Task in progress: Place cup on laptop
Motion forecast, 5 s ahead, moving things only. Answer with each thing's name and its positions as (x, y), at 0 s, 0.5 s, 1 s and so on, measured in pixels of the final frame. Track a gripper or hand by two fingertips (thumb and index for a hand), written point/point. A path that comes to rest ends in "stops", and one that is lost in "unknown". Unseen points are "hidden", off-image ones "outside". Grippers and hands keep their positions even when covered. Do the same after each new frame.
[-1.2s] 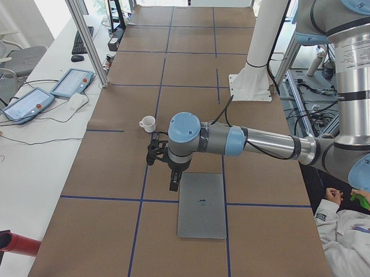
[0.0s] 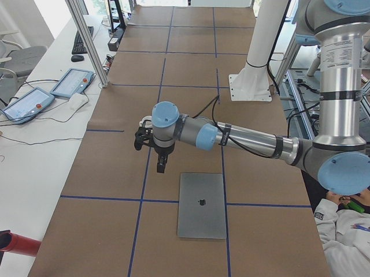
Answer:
white cup: (148, 123) (148, 123) (148, 123) (148, 123) (148, 123) (148, 123) (161, 137) (178, 156) (192, 172) (199, 186) (206, 197)
robot gripper: (160, 173)/(162, 168) (147, 136)/(148, 132) (144, 131)/(145, 127) (142, 130)/(143, 127) (140, 129)/(141, 126) (139, 127)/(139, 125) (151, 141)/(151, 139) (167, 160)/(168, 159) (181, 178)/(181, 176) (188, 192)/(189, 190) (194, 205)/(195, 202)
human hand on the left: (341, 199)/(338, 193) (348, 194)/(347, 187) (348, 194)/(348, 188) (347, 195)/(348, 189) (346, 197)/(347, 190) (337, 193)/(335, 188) (335, 192)/(332, 188) stops

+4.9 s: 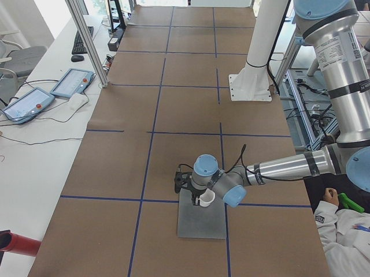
robot gripper: (195, 205)/(195, 203) (190, 206)/(191, 202) (185, 207)/(186, 202) (183, 209)/(185, 203) (183, 211)/(184, 205) (185, 214)/(186, 208) (185, 214)/(187, 208) (185, 210)/(186, 205) (184, 207)/(185, 201) (178, 204)/(180, 199) (178, 207)/(180, 201)
human hand on the left: (335, 192)/(332, 189) (335, 192)/(332, 189) (335, 192)/(332, 189) (336, 192)/(335, 188) (338, 192)/(338, 188) (337, 194)/(340, 191) (337, 195)/(339, 192) (338, 194)/(338, 188) (339, 194)/(336, 185) stops

